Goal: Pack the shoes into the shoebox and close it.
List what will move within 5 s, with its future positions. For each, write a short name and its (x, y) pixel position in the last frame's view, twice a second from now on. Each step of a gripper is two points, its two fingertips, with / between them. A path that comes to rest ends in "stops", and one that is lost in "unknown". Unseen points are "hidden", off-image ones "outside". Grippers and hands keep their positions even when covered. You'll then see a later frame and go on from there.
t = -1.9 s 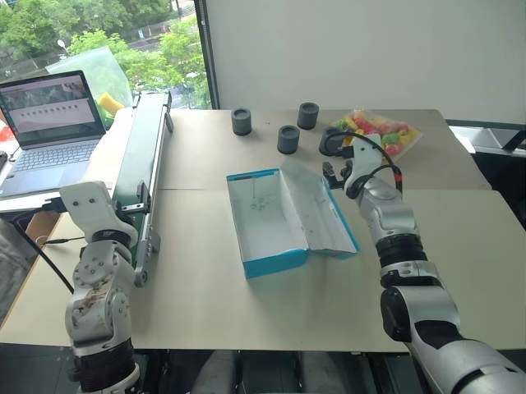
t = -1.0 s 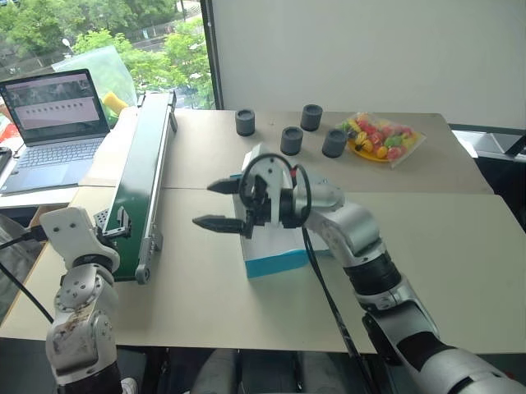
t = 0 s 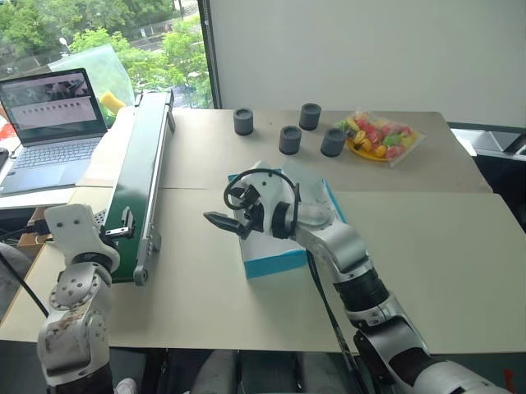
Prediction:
grey shoe with white sole: hidden hidden (133, 84) (145, 104) (143, 125) (137, 148) (129, 175) (121, 206) (117, 218) (151, 152) (169, 151)
left gripper: (84, 213)/(128, 207) (92, 215)/(137, 211) (101, 217)/(145, 214) (107, 219)/(151, 218) (100, 221)/(143, 219) (96, 224)/(140, 221) (96, 227)/(139, 224) (95, 231)/(136, 230) (108, 228)/(131, 227) (140, 174)/(164, 173) (159, 172)/(183, 172)
right gripper: (203, 214)/(227, 190) (211, 218)/(234, 194) (219, 221)/(242, 198) (223, 218)/(244, 196) (223, 217)/(244, 195) (222, 215)/(244, 193) (224, 213)/(246, 192) (224, 213)/(246, 192) (224, 211)/(247, 190) (215, 171)/(234, 174) (217, 166)/(233, 175)

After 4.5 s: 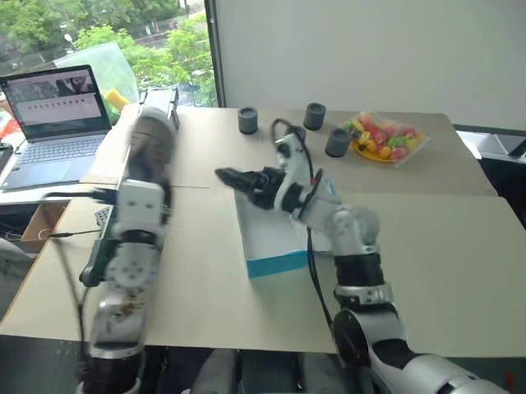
grey shoe with white sole: (151, 152) (169, 151) (188, 150) (200, 157) (224, 167) (235, 168) (261, 150) (272, 176) (271, 216) (271, 221) (275, 222)
left gripper: (140, 174)/(164, 173) (159, 172)/(183, 172) (177, 171)/(201, 170) (189, 176)/(214, 177) (211, 183)/(236, 187) (220, 184)/(244, 191) (217, 197)/(248, 215) (215, 223)/(246, 252) (215, 239)/(242, 275) (208, 232)/(237, 264) (131, 206)/(178, 207)
right gripper: (215, 171)/(234, 174) (217, 166)/(233, 175) (218, 162)/(232, 175) (220, 160)/(232, 176) (224, 161)/(234, 177) (228, 162)/(235, 174) (258, 144)/(262, 155) (268, 167)/(273, 170) (262, 203)/(270, 197) (249, 189)/(262, 181) (263, 161)/(276, 158)

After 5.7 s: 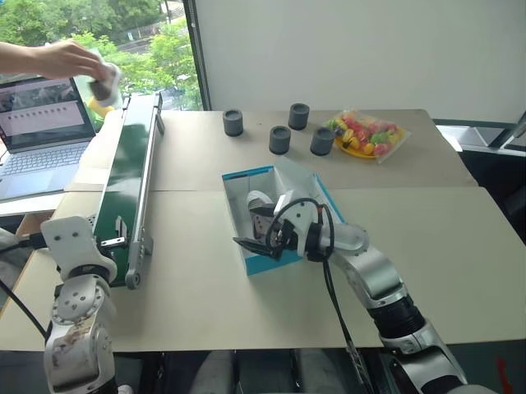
grey shoe with white sole: (105, 84) (130, 110) (132, 130) (127, 155) (120, 184) (116, 211) (138, 215) (192, 194) (225, 181) (229, 184) (238, 177)
left gripper: (76, 222)/(119, 216) (77, 226)/(120, 221) (73, 227)/(117, 222) (80, 231)/(123, 227) (87, 230)/(129, 228) (97, 240)/(134, 238) (126, 235)/(154, 234) (178, 214)/(204, 215) (211, 201)/(237, 204) (214, 201)/(240, 208) (211, 206)/(246, 219)
right gripper: (233, 239)/(249, 209) (228, 238)/(246, 210) (225, 239)/(242, 211) (222, 234)/(241, 207) (223, 223)/(244, 200) (224, 215)/(247, 193) (224, 209)/(244, 194) (222, 195)/(236, 196) (224, 184)/(233, 196) (234, 179)/(239, 188) (244, 173)/(248, 182)

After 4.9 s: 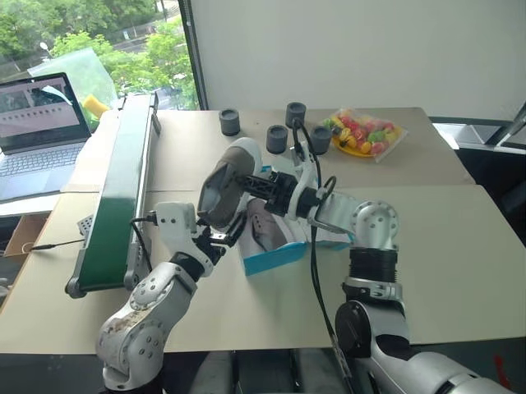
blue shoebox with hinged lid: (280, 215) (280, 215) (280, 215) (280, 215) (280, 215) (277, 216) (268, 215) (261, 214) (266, 213) stops
grey shoe with white sole: (268, 223) (268, 223) (268, 223) (268, 223) (270, 223) (268, 223) (261, 223) (256, 223) (260, 221) stops
grey shoe with white sole: (229, 182) (273, 154) (260, 204) (267, 175) (248, 214) (245, 219) (235, 227) (229, 228) (238, 225) stops
left gripper: (210, 199)/(246, 213) (211, 231)/(245, 246) (207, 235)/(238, 259) (210, 239)/(241, 261) (215, 236)/(244, 259) (209, 242)/(240, 266) (209, 242)/(239, 266) (211, 239)/(242, 264) (211, 239)/(242, 263) (210, 235)/(240, 259) (210, 230)/(240, 254)
right gripper: (236, 179)/(240, 188) (276, 151)/(281, 158) (260, 197)/(265, 192) (269, 171)/(275, 166) (246, 207)/(252, 201) (243, 212)/(250, 207) (234, 222)/(241, 215) (225, 220)/(234, 212) (238, 200)/(251, 194) (303, 188)/(311, 190) (307, 262)/(302, 239)

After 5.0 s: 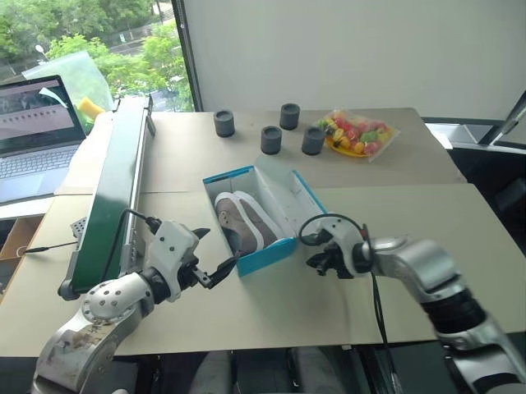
blue shoebox with hinged lid: (267, 213) (268, 203) (260, 196) (251, 189) (245, 184) (225, 184) (205, 184) (193, 184) (193, 183) stops
grey shoe with white sole: (260, 221) (263, 209) (257, 200) (252, 191) (247, 183) (227, 184) (206, 186) (194, 186) (193, 185) (193, 183) (193, 181)
grey shoe with white sole: (238, 224) (247, 218) (246, 210) (244, 202) (242, 195) (219, 197) (196, 199) (182, 200) (182, 199) (181, 196) (181, 194)
left gripper: (210, 230)/(240, 254) (203, 225)/(232, 251) (199, 224)/(229, 249) (196, 223)/(227, 248) (195, 220)/(227, 245) (195, 218)/(227, 244) (195, 217)/(228, 242) (192, 216)/(225, 241) (177, 218)/(213, 242) (187, 218)/(222, 243) (198, 219)/(231, 243)
right gripper: (307, 262)/(302, 239) (308, 218)/(320, 205) (309, 201)/(321, 190) (311, 184)/(323, 174) (292, 187)/(296, 166) (281, 194)/(283, 171) (270, 200)/(271, 177) (251, 212)/(246, 188) (225, 216)/(219, 193) (212, 208)/(212, 184) (198, 201)/(204, 176)

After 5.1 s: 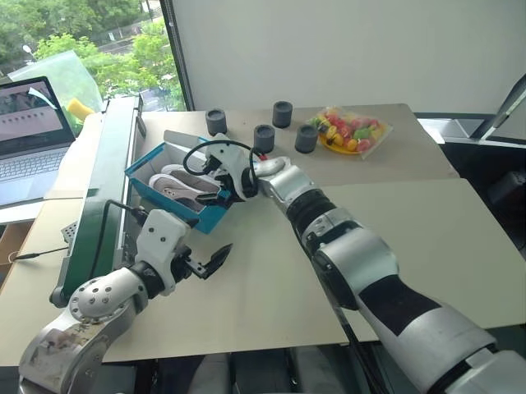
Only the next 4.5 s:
blue shoebox with hinged lid: (193, 179) (193, 179) (200, 179) (221, 179) (221, 195) (243, 203) (264, 212) (279, 218) (275, 215) (267, 195)
grey shoe with white sole: (193, 181) (193, 181) (199, 181) (216, 185) (224, 199) (242, 207) (260, 216) (273, 221) (271, 218) (266, 205)
grey shoe with white sole: (181, 194) (181, 194) (186, 193) (199, 193) (210, 211) (225, 218) (241, 225) (252, 229) (251, 227) (255, 216)
left gripper: (200, 219)/(233, 243) (199, 223)/(233, 246) (195, 230)/(229, 253) (196, 228)/(230, 250) (204, 222)/(236, 248) (206, 222)/(237, 246) (208, 221)/(239, 245) (209, 224)/(240, 249) (206, 233)/(236, 262) (206, 234)/(235, 265)
right gripper: (196, 199)/(203, 174) (204, 220)/(202, 199) (212, 231)/(203, 217) (227, 230)/(211, 223) (260, 231)/(242, 228) (270, 229)/(260, 221) (279, 226)/(278, 213) (308, 234)/(310, 217) (322, 245)/(323, 225) (324, 198)/(337, 191)

